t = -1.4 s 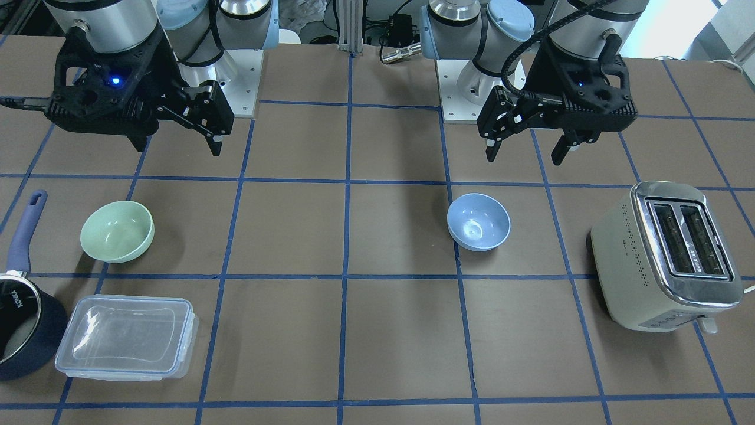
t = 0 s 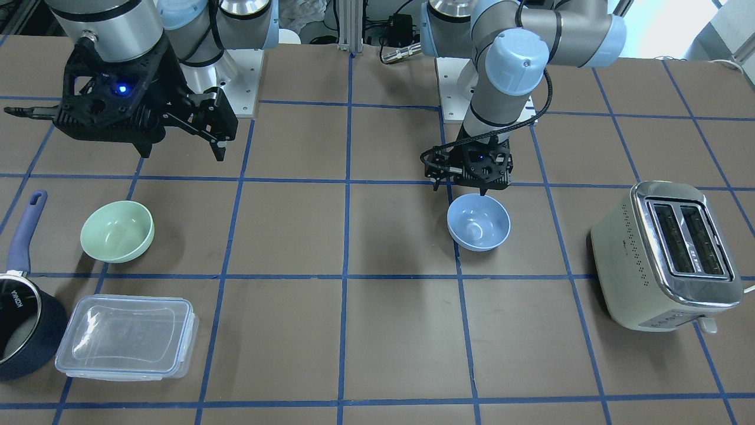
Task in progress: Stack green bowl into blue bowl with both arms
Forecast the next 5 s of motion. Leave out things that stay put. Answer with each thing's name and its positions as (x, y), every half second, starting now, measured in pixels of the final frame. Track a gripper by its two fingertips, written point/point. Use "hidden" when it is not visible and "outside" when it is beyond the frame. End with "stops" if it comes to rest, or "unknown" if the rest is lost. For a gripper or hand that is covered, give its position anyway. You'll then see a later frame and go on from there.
blue bowl: (478, 222) (478, 222) (472, 224) (464, 227) (422, 247) (381, 268) (350, 283) stops
green bowl: (117, 231) (117, 231) (117, 231) (117, 231) (117, 231) (117, 231) (117, 232) (117, 233) (117, 235) (140, 239) (223, 250)
robot's left gripper: (480, 192)/(437, 188) (464, 209)/(427, 204) (454, 217)/(430, 214) (432, 226)/(430, 226) (370, 258)/(367, 258) (330, 286)/(326, 286) (340, 282)/(309, 286) (432, 247)/(378, 243) (519, 206)/(462, 200) (546, 189)/(490, 184) (551, 182)/(493, 177)
robot's right gripper: (219, 156)/(152, 153) (216, 156)/(149, 153) (213, 157)/(146, 153) (213, 156)/(146, 153) (161, 174)/(93, 174) (96, 208)/(40, 214) (111, 229)/(64, 235) (107, 233)/(71, 240) (91, 238)/(85, 240) (93, 244)/(91, 244) (180, 250)/(178, 250)

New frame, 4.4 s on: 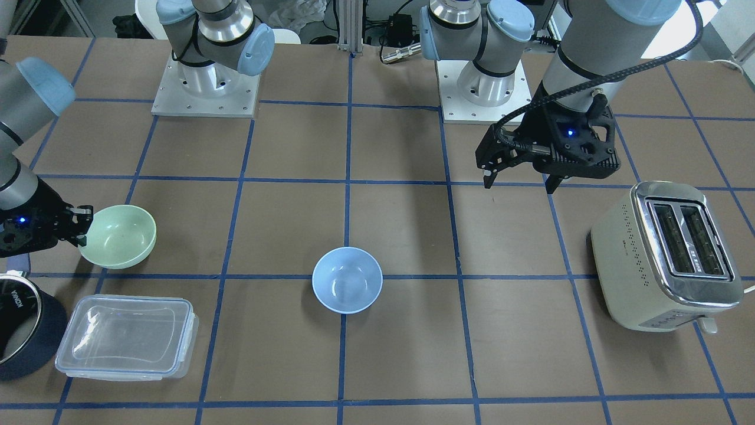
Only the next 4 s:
green bowl: (117, 236) (200, 247) (283, 257) (333, 267) (346, 274) stops
robot's left gripper: (545, 190)/(488, 185) (549, 186)/(492, 181) (554, 169)/(495, 164) stops
robot's right gripper: (85, 242)/(83, 243) (150, 248)/(148, 248) (251, 255)/(249, 255) (307, 263)/(305, 263) (313, 270)/(310, 270) (321, 273)/(291, 272) (277, 229)/(226, 228) (207, 171)/(151, 170) (197, 157)/(132, 155)

